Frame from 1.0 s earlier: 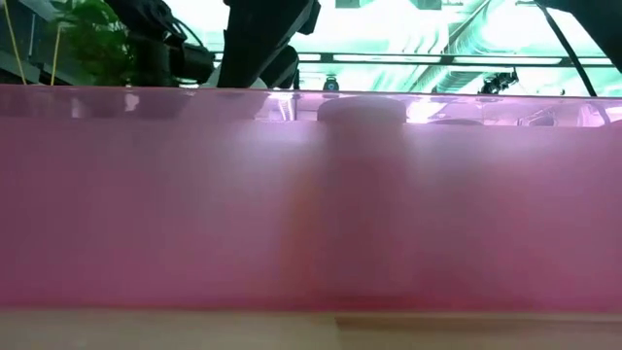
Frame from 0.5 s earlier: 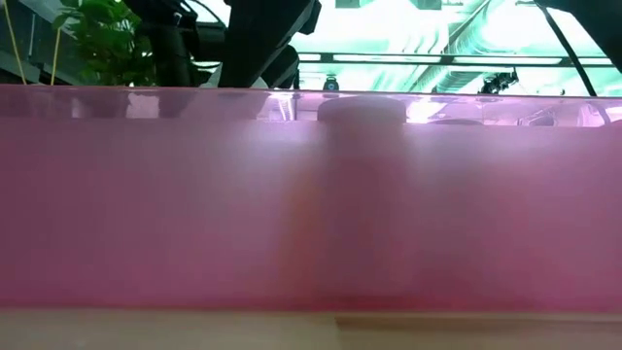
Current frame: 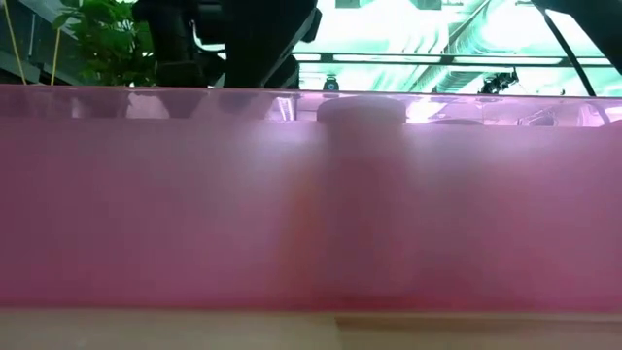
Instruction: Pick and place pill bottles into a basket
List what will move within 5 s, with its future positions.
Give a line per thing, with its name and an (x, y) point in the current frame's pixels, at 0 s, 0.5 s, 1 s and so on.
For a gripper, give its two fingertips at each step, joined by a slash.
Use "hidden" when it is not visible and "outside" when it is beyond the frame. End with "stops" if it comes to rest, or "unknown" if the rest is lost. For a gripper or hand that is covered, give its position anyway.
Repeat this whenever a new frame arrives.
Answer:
robot's left gripper: (197, 140)/(196, 135) (194, 136)/(184, 128) (192, 116)/(181, 105) (191, 89)/(182, 68) (186, 98)/(163, 72) (176, 69)/(140, 41) (193, 56)/(154, 27) (212, 91)/(178, 64) (189, 86)/(146, 55) (169, 88)/(118, 54) (166, 94)/(114, 62)
robot's right gripper: (235, 110)/(237, 128) (242, 151)/(243, 166) (226, 139)/(235, 173) (249, 54)/(253, 101) outside outside outside outside outside/(496, 8) outside/(495, 46) outside/(500, 35)

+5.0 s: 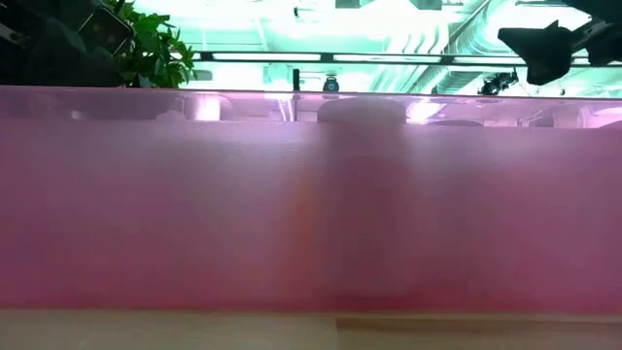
robot's left gripper: (166, 94)/(114, 62) (169, 89)/(117, 57) (174, 87)/(128, 55) (152, 36)/outside (133, 39)/outside (133, 57)/(71, 23) stops
robot's right gripper: outside/(500, 35) outside/(496, 34) (565, 3)/(502, 47) outside/(512, 45) outside/(494, 33) (493, 41)/(462, 70) outside/(495, 31) outside/(531, 16) outside/(528, 33) outside/(529, 42) outside/(529, 41)

